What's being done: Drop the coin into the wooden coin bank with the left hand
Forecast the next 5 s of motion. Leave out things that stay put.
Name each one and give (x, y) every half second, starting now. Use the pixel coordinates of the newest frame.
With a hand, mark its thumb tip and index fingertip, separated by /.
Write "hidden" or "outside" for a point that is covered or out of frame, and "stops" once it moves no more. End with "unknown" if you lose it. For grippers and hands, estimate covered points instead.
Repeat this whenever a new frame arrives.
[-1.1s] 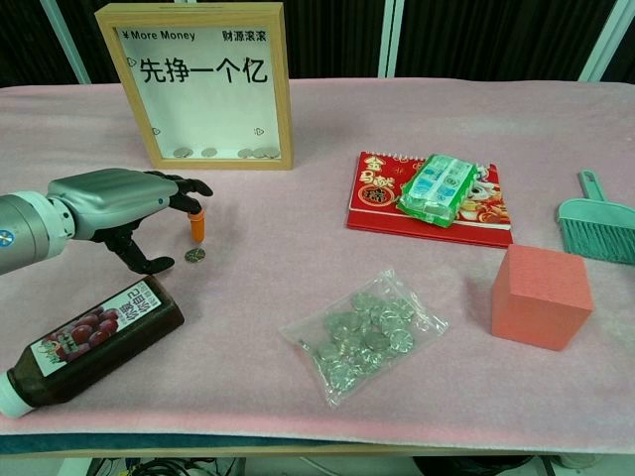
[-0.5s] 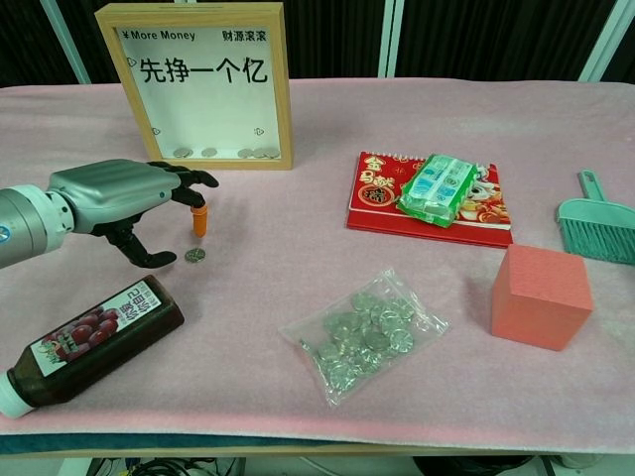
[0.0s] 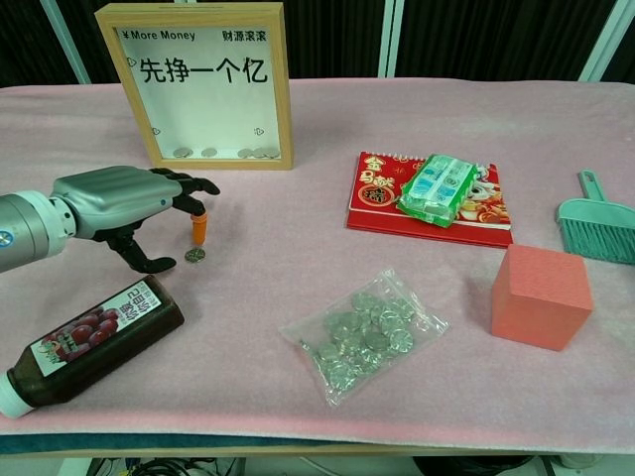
five-fingered robot hand: (174, 262)/(198, 243) (175, 263)/(199, 245) (176, 266)/(200, 249) (179, 267)/(201, 251) (184, 265)/(202, 252) (188, 261)/(202, 253) (189, 260)/(202, 252) (190, 258)/(204, 250) (190, 254)/(211, 241) (190, 248)/(214, 231) (195, 247)/(205, 240)

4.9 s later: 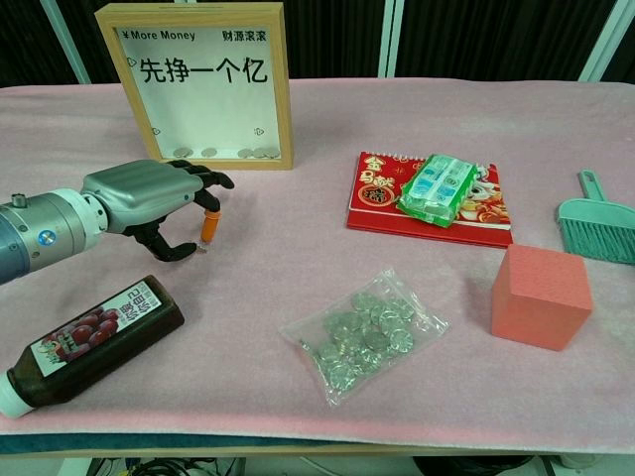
silver coin: (198, 247) (198, 246) (196, 247) (188, 216) (164, 121) (150, 43) hidden hidden (199, 4) (209, 140) (199, 153)
five-fingered robot hand: (195, 247)/(206, 240) (195, 246)/(201, 242) (192, 244)/(197, 242) (184, 211)/(191, 210) (159, 113)/(166, 112) (146, 34)/(152, 33) outside outside (192, 0)/(201, 0) (192, 7)/(204, 0) outside

